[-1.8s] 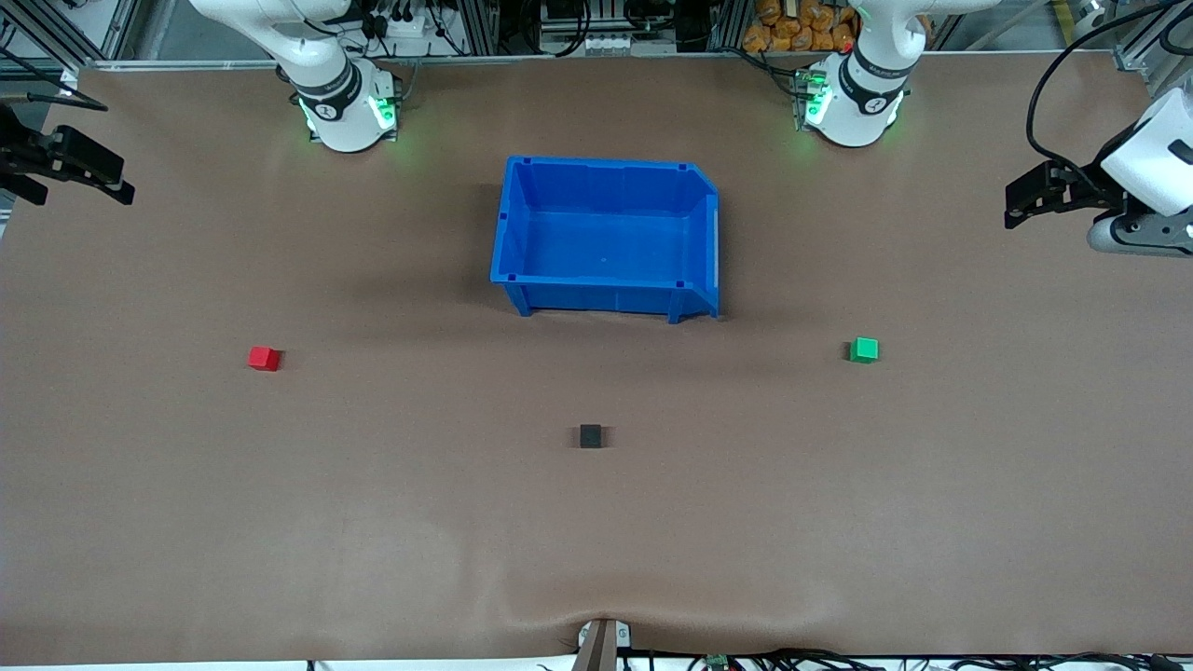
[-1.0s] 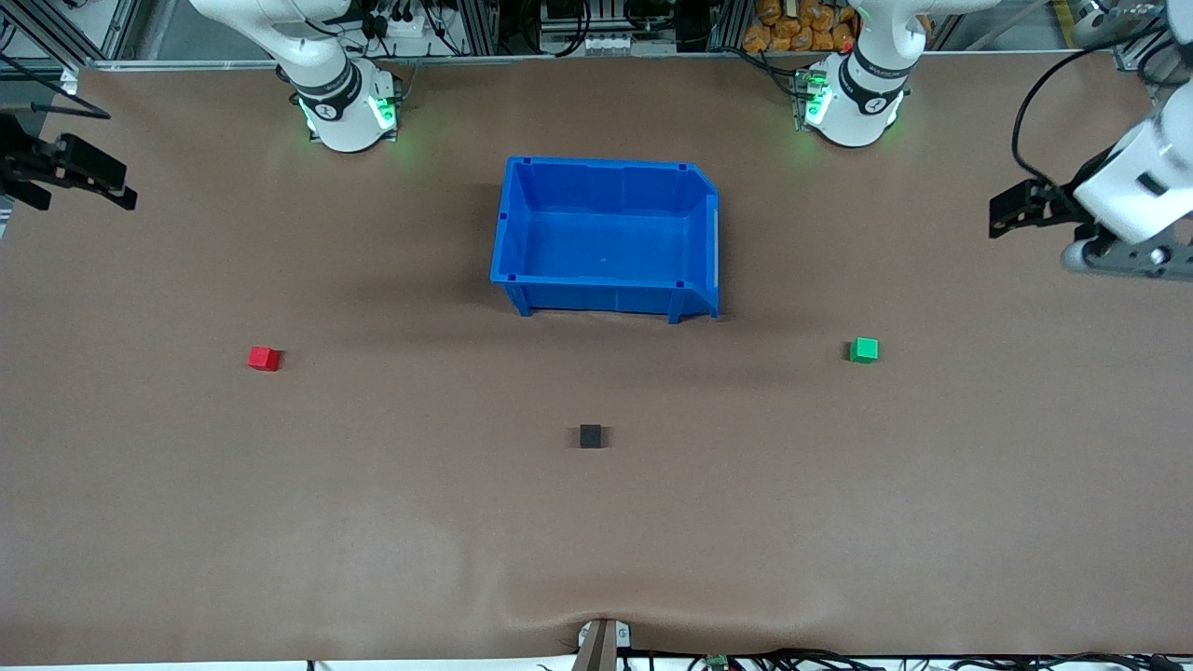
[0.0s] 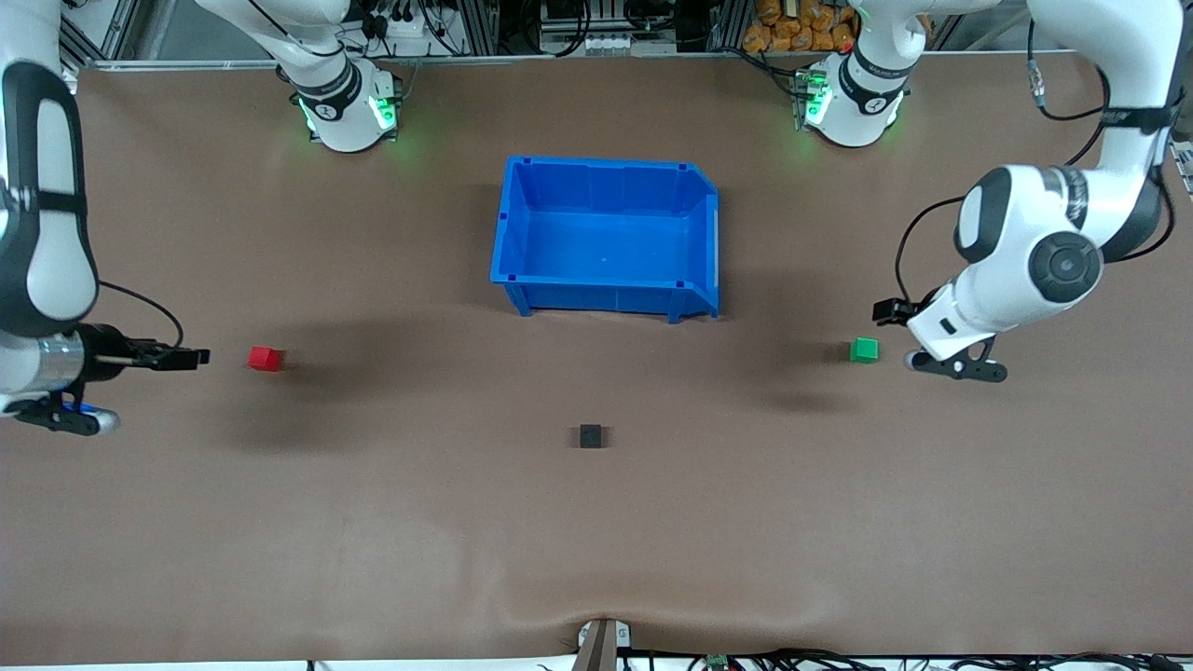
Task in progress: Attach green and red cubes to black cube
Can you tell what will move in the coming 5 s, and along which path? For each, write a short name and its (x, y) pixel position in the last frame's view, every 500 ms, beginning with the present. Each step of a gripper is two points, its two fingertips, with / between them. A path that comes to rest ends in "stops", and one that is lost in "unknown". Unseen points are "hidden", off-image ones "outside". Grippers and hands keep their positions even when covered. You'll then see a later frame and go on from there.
red cube: (265, 358) (265, 358) (265, 358) (276, 360) (370, 383) (474, 417) (533, 432) (561, 432) stops
green cube: (863, 349) (863, 349) hidden hidden (861, 352) hidden (775, 411) (712, 415) (668, 422) (644, 424) (624, 425)
robot's left gripper: (886, 322)/(941, 329) (859, 345)/(910, 350) (839, 352)/(887, 354) (839, 352)/(882, 353) (854, 362)/(874, 362) (839, 396)/(856, 384) (782, 422)/(788, 401) (707, 423)/(705, 402) (670, 426)/(667, 405) (640, 426)/(638, 406) (629, 432)/(627, 412)
robot's right gripper: (151, 344)/(201, 354) (208, 353)/(251, 364) (240, 357)/(271, 365) (258, 354)/(275, 361) (379, 371)/(390, 389) (486, 418)/(488, 440) (538, 425)/(537, 446) (565, 424)/(564, 445) (568, 419)/(565, 455) (500, 406)/(504, 459) (348, 378)/(364, 437)

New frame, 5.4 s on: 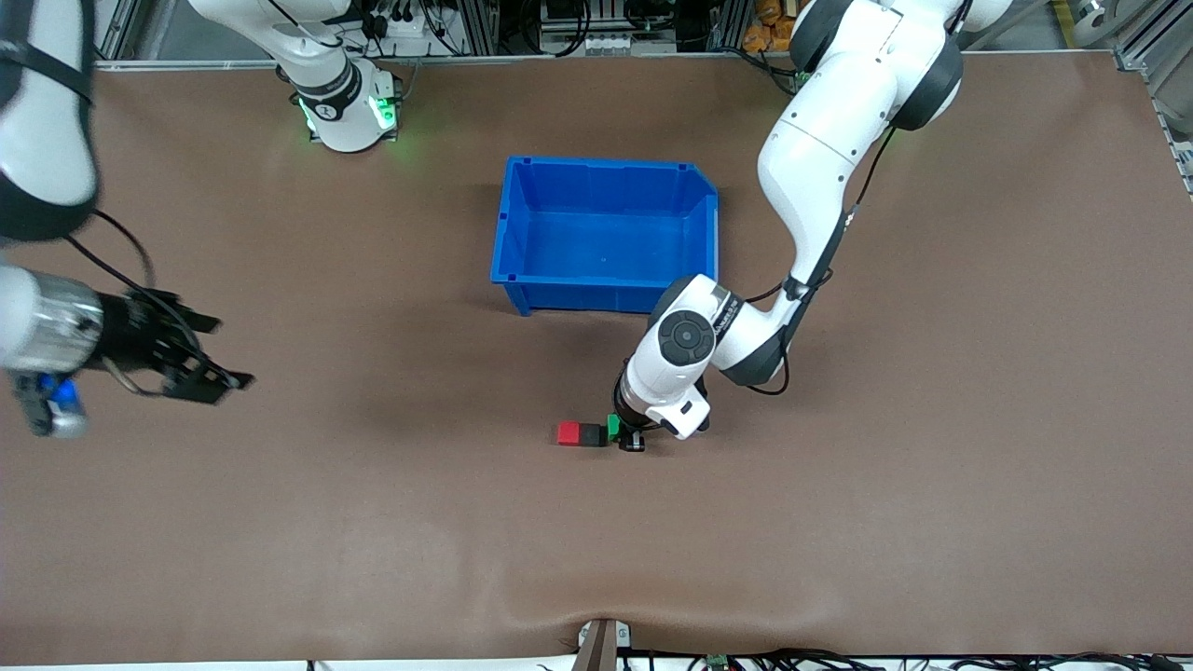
robot's left gripper: (623, 433)/(621, 413) (618, 435)/(617, 415) (617, 443)/(614, 421) (621, 465)/(618, 417) (661, 468)/(665, 415) (763, 472)/(780, 415) (848, 420)/(885, 372) (895, 351)/(950, 319) (958, 296)/(1026, 282) (995, 244)/(1071, 241) (1013, 232)/(1093, 234)
robot's right gripper: (218, 328)/(248, 380) (66, 260)/(136, 268) (43, 217)/(115, 216) (16, 198)/(95, 197) (4, 203)/(86, 205) stops

